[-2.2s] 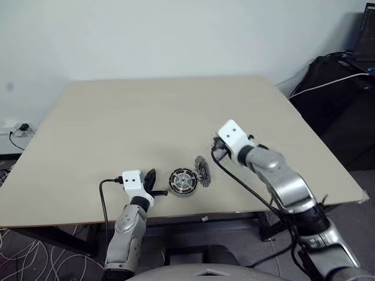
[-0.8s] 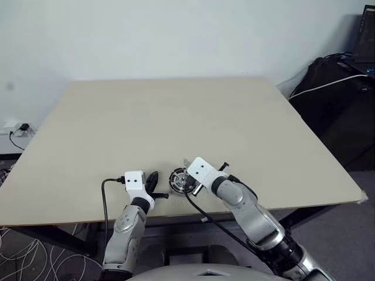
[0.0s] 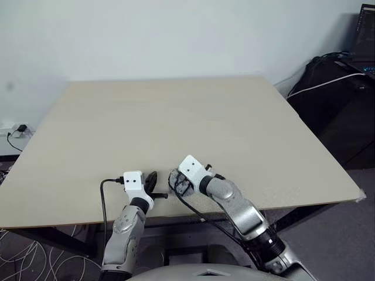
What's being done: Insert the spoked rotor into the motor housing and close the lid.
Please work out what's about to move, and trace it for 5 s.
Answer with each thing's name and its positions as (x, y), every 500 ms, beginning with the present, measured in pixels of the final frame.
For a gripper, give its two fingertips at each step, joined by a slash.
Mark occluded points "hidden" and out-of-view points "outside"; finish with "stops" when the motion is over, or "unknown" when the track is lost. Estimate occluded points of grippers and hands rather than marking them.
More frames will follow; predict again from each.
left gripper: (154, 172)/(156, 172) (155, 170)/(157, 171) (154, 170)/(155, 171) (152, 170)/(154, 170) (152, 170)/(154, 170) (151, 170)/(154, 170) (152, 170)/(154, 170) (157, 171)/(159, 172) (163, 174)/(165, 175) stops
right gripper: (178, 179)/(183, 172) (182, 176)/(189, 163) (181, 188)/(186, 167) (177, 190)/(182, 169) (178, 187)/(183, 170) (177, 185)/(184, 169) (176, 184)/(185, 169) (175, 183)/(184, 167) (173, 182)/(183, 167) (174, 182)/(184, 166) (176, 183)/(185, 168)

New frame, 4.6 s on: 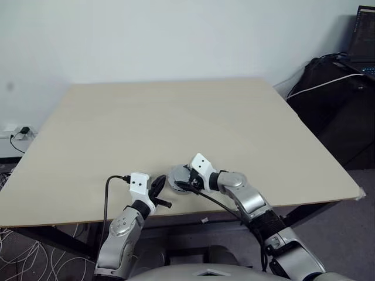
left gripper: (163, 174)/(166, 176) (163, 174)/(166, 176) (163, 175)/(166, 176) (164, 175)/(166, 176) (164, 174)/(166, 175) (166, 168)/(168, 170) (174, 172)/(175, 174) stops
right gripper: (175, 182)/(184, 166) (177, 184)/(186, 168) (176, 183)/(185, 167) (176, 183)/(185, 167) (176, 183)/(185, 167) (176, 183)/(185, 167) (176, 183)/(185, 167) (176, 183)/(186, 167) (176, 184)/(189, 167) (193, 172)/(209, 160) (194, 180)/(205, 177)

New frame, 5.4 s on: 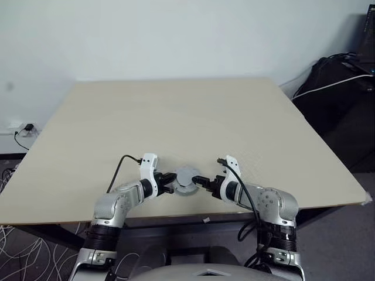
round gray motor housing: (186, 181) (185, 182) (182, 182) (180, 183) (182, 180) (182, 179) (182, 179) (183, 175) (185, 171) (185, 164) (179, 152)
gray hinged lid: (186, 179) (185, 180) (182, 180) (180, 180) (180, 177) (179, 176) (179, 176) (181, 173) (183, 169) (183, 162) (178, 149)
left gripper: (176, 173)/(176, 176) (175, 174)/(175, 176) (173, 174)/(173, 176) (171, 173)/(171, 175) (169, 173)/(170, 176) (169, 174)/(169, 176) (169, 175)/(169, 177) (167, 171)/(167, 174) (164, 165)/(164, 169) (161, 163)/(160, 169) (149, 172)/(150, 178)
right gripper: (192, 179)/(196, 182) (182, 180)/(186, 185) (183, 177)/(192, 187) (176, 180)/(185, 190) (177, 172)/(187, 183) (176, 178)/(185, 186) (177, 177)/(185, 186) (179, 173)/(186, 182) (181, 169)/(188, 177) (182, 163)/(188, 170) (178, 150)/(184, 159)

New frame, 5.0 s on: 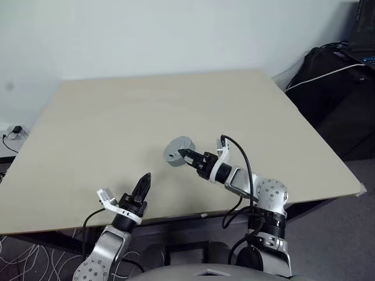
round gray motor housing: (179, 152) (168, 149) (161, 156) (156, 168) (151, 172) (148, 174) (145, 174) (134, 159) (117, 145) (108, 143) (110, 155)
gray hinged lid: (178, 149) (166, 147) (159, 153) (155, 166) (150, 170) (147, 171) (145, 172) (134, 157) (116, 143) (107, 141) (109, 153)
left gripper: (149, 172)/(150, 178) (146, 159)/(151, 171) (146, 159)/(152, 172) (146, 159)/(152, 175) (149, 159)/(151, 174) (148, 161)/(149, 173) (145, 162)/(147, 174) (134, 148)/(136, 158) (116, 135)/(118, 145) (106, 135)/(109, 145) (108, 146)/(111, 156)
right gripper: (178, 150)/(184, 159) (166, 149)/(173, 158) (161, 155)/(168, 164) (156, 168)/(164, 178) (152, 171)/(160, 181) (153, 170)/(161, 180) (160, 163)/(168, 174) (174, 161)/(189, 160) (177, 165)/(194, 159) (178, 167)/(196, 160) (179, 167)/(196, 160)

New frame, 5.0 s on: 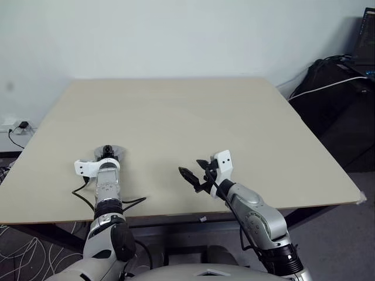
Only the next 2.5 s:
left gripper: (108, 146)/(111, 156) (111, 146)/(113, 162) (114, 162)/(117, 173) (130, 163)/(138, 172) (133, 162)/(153, 168) (134, 162)/(159, 166)
right gripper: (179, 167)/(196, 160) (178, 167)/(195, 160) (179, 168)/(196, 161) (186, 172)/(204, 164) (197, 175)/(217, 166) (201, 176)/(221, 167)

